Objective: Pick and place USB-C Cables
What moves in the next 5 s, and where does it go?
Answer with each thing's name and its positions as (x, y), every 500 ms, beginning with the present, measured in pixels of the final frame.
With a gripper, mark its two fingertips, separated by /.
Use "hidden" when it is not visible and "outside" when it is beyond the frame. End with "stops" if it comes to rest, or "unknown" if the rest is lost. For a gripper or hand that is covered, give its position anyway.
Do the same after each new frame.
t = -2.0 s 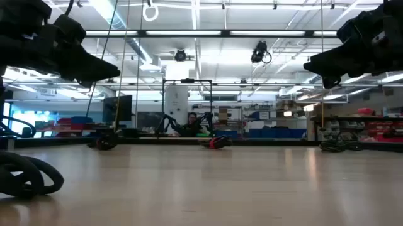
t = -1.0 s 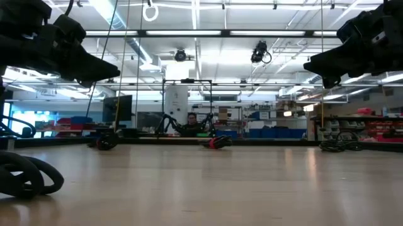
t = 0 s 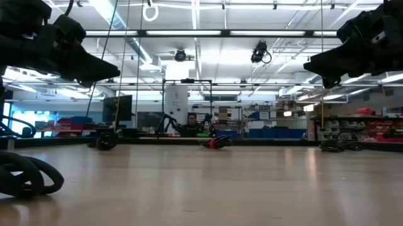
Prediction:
robot's left gripper: (120, 73)/(118, 69) (120, 73)/(118, 69) (120, 73)/(118, 69) (120, 73)/(118, 69) (120, 73)/(118, 69) (121, 73)/(119, 69) (122, 67)/(120, 63) (121, 74)/(123, 71) (118, 57)/(123, 58) (140, 69)/(136, 78) (108, 112)/(98, 115)
robot's right gripper: (310, 60)/(304, 66) (310, 60)/(304, 66) (310, 60)/(304, 66) (310, 61)/(304, 66) (308, 43)/(302, 49) (305, 35)/(300, 41) (303, 33)/(300, 38) (299, 41)/(301, 43) (300, 39)/(302, 42) (300, 35)/(300, 41) (303, 25)/(302, 31)

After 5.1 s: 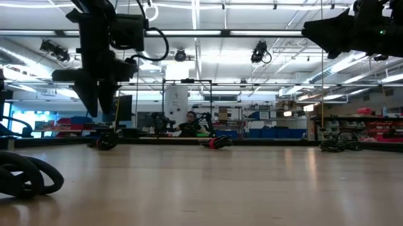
black cable bundle with red strap: (103, 143) (103, 143) (92, 143) (79, 95) (66, 48) (31, 3) hidden hidden hidden hidden hidden
robot's left gripper: (108, 115)/(96, 118) (110, 139)/(98, 142) (100, 141)/(99, 141) (120, 92)/(120, 92) (106, 39)/(106, 39) outside outside outside outside outside (59, 75)/(27, 63)
robot's right gripper: (303, 25)/(302, 31) (303, 27)/(301, 33) (305, 19)/(304, 24) (307, 16)/(307, 20) (309, 11)/(309, 16) (310, 9)/(308, 17) (309, 12)/(305, 21) (304, 25)/(300, 34) (306, 22)/(301, 32) stops

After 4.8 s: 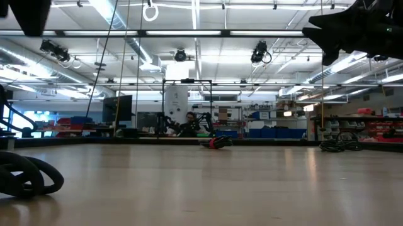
black coiled cable: (26, 175) (26, 175) (26, 175) (36, 148) (50, 48) hidden hidden hidden hidden hidden hidden
robot's left gripper: (34, 46)/outside (45, 101)/outside outside outside (16, 45)/(9, 42) outside outside outside outside (83, 72)/(73, 75) (233, 48)/(241, 48)
robot's right gripper: (308, 21)/(302, 30) (309, 22)/(303, 32) (309, 23)/(302, 33) (309, 23)/(302, 33) (309, 25)/(302, 35) (308, 29)/(301, 38) (308, 32)/(301, 42) (307, 35)/(301, 45) (307, 35)/(301, 45) (303, 49)/(299, 58) (277, 34)/(276, 41)

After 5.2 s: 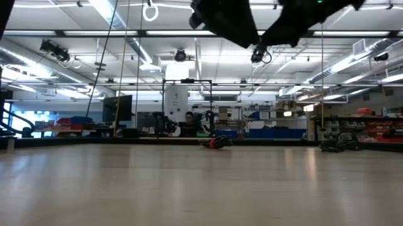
black cable bundle with red strap: (217, 143) (217, 143) (215, 143) (210, 143) (205, 143) (205, 143) (203, 143) (201, 143) (204, 142) (203, 142) (199, 143)
robot's left gripper: (250, 44)/(259, 41) (278, 3)/outside outside outside (167, 62)/(170, 61) (171, 56)/(173, 54) (171, 54)/(174, 52) (171, 49)/(174, 46) (173, 48)/(176, 45) stops
robot's right gripper: (258, 41)/(258, 46) (232, 101)/(234, 104) (219, 136)/(222, 138) (223, 137)/(223, 137) (223, 96)/(223, 96) (224, 102)/(223, 103) (221, 145)/(222, 140) (216, 143)/(217, 138) (224, 143)/(224, 142) (226, 127)/(226, 127) (226, 111)/(224, 109)

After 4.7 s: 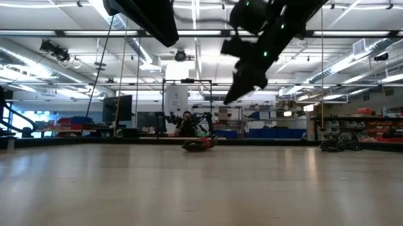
black cable bundle with red strap: (200, 143) (198, 143) (196, 143) (202, 120) (210, 91) (218, 63) (218, 51) (214, 38) (213, 31) (214, 29) (213, 26)
robot's left gripper: (173, 48)/(176, 45) (170, 46)/(172, 43) (164, 45)/(166, 42) (163, 44)/(165, 41) (172, 24)/(173, 23) (178, 15)/(180, 18) (180, 9)/(185, 14) (193, 13)/(199, 17) (197, 23)/(202, 25) (195, 20)/(196, 21) (191, 19)/(193, 19)
robot's right gripper: (225, 100)/(225, 100) (215, 131)/(211, 123) (204, 151)/(198, 139) (209, 134)/(208, 132) (225, 103)/(224, 102) (229, 71)/(227, 71) (230, 60)/(227, 60) (224, 49)/(221, 49) (221, 39)/(218, 40) (223, 38)/(218, 39) (232, 41)/(217, 44)

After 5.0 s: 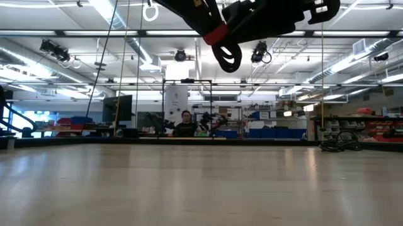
black cable bundle with red strap: (213, 26) (154, 45) (94, 64) hidden hidden hidden hidden hidden hidden hidden hidden
robot's left gripper: (191, 19)/(193, 19) (157, 31)/(157, 31) (70, 52)/(67, 52) outside outside outside outside outside outside outside outside
robot's right gripper: (232, 41)/(217, 44) (260, 67)/(239, 71) (286, 83)/(261, 88) (304, 119)/(278, 120) (304, 122)/(280, 125) (297, 117)/(274, 120) (292, 113)/(270, 116) (293, 113)/(270, 117) (282, 126)/(267, 123) (291, 120)/(287, 115) (307, 125)/(304, 120)

